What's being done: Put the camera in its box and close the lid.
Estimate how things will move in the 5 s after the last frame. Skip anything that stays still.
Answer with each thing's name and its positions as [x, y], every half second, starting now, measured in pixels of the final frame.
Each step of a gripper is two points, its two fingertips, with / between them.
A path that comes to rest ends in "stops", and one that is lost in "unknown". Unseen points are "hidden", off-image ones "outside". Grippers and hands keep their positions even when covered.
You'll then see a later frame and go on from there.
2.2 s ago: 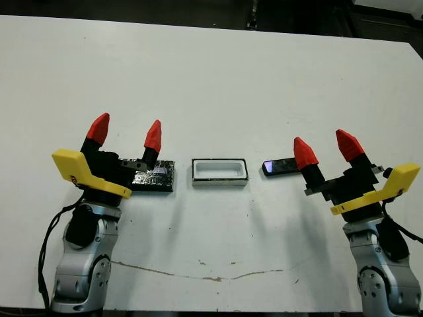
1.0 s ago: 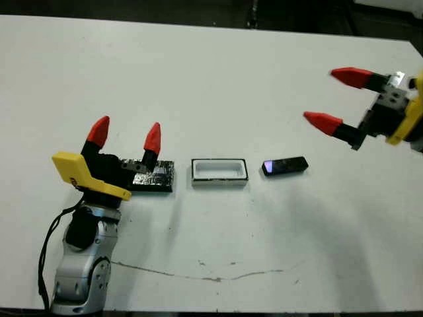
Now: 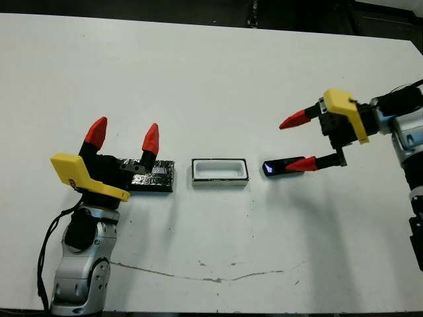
small black camera: [286, 166] [286, 166] [286, 166] [286, 166] [286, 167] [288, 160] [279, 134] [258, 132] [234, 145] [217, 155] [219, 157]
right gripper: [286, 168]/[279, 127] [282, 177]/[276, 140] [281, 184]/[275, 149] [278, 186]/[274, 156] [275, 178]/[274, 159] [275, 168]/[275, 152] [264, 140]/[267, 123] [243, 137]/[247, 119] [219, 151]/[222, 133] [203, 162]/[204, 144] [205, 164]/[207, 146]

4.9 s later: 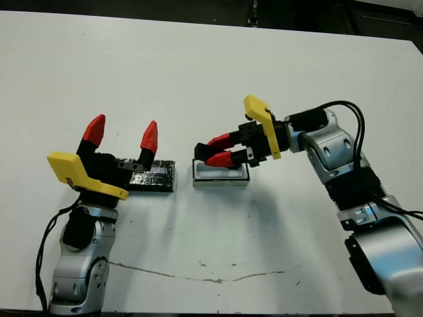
small black camera: [218, 156] [222, 161] [224, 163] [223, 165] [222, 167] stops
left gripper: [104, 114]/[155, 120] [104, 114]/[155, 120] [105, 114]/[156, 121] [105, 114]/[156, 121] [105, 115]/[156, 122] [105, 117]/[156, 123] [105, 117]/[156, 123] [100, 110]/[152, 119] [93, 96]/[143, 116] [123, 108]/[145, 146] [148, 122]/[147, 172]
right gripper: [204, 163]/[206, 145] [209, 167]/[210, 150] [210, 170]/[211, 153] [210, 172]/[211, 156] [213, 178]/[213, 156] [217, 184]/[216, 155] [229, 166]/[233, 128] [258, 148]/[273, 115] [308, 143]/[331, 139] [317, 145]/[330, 143] [324, 147]/[329, 146]

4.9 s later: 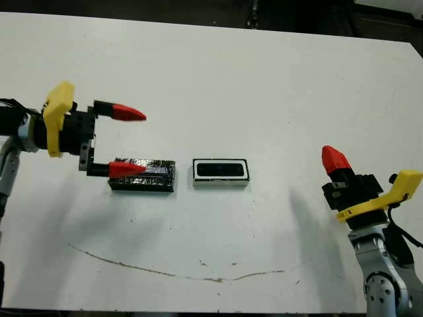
glossy black box lid: [142, 175] [142, 175] [142, 175] [142, 175] [145, 170] [148, 161] [158, 151] [174, 159] [187, 167] [194, 168] [196, 167]
left gripper: [147, 118]/[147, 169] [154, 135]/[148, 183] [155, 148]/[146, 192] [151, 153]/[146, 192] [150, 152]/[151, 183] [146, 147]/[155, 174] [153, 139]/[166, 164] [170, 146]/[180, 173] [184, 154]/[191, 182] [192, 155]/[198, 184] [194, 155]/[199, 184]

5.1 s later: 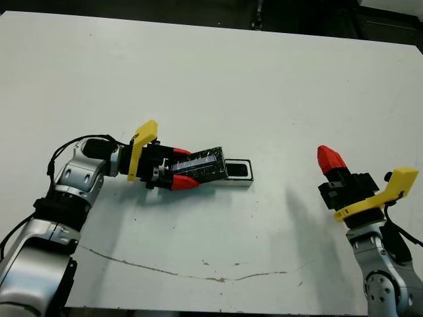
glossy black box lid: [196, 167] [195, 155] [193, 161] [198, 163] [205, 164] [212, 165] [221, 167] [229, 169] [232, 172] [229, 172] [222, 171]
left gripper: [194, 155]/[200, 184] [189, 142]/[198, 172] [189, 149]/[196, 178] [194, 151]/[200, 180] [199, 151]/[206, 180] [208, 152]/[215, 181] [218, 153]/[225, 182] [228, 154]/[235, 184] [233, 157]/[239, 187] [234, 151]/[238, 188] [221, 150]/[226, 188]

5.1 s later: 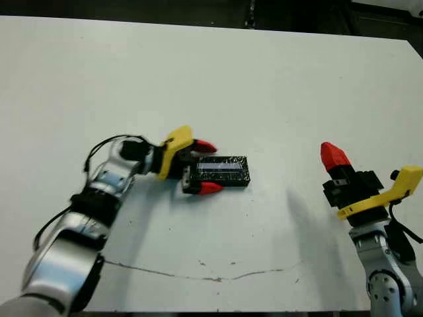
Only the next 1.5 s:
left gripper: [217, 150]/[223, 188] [158, 141]/[172, 175] [141, 106]/[169, 131] [165, 99]/[186, 111]

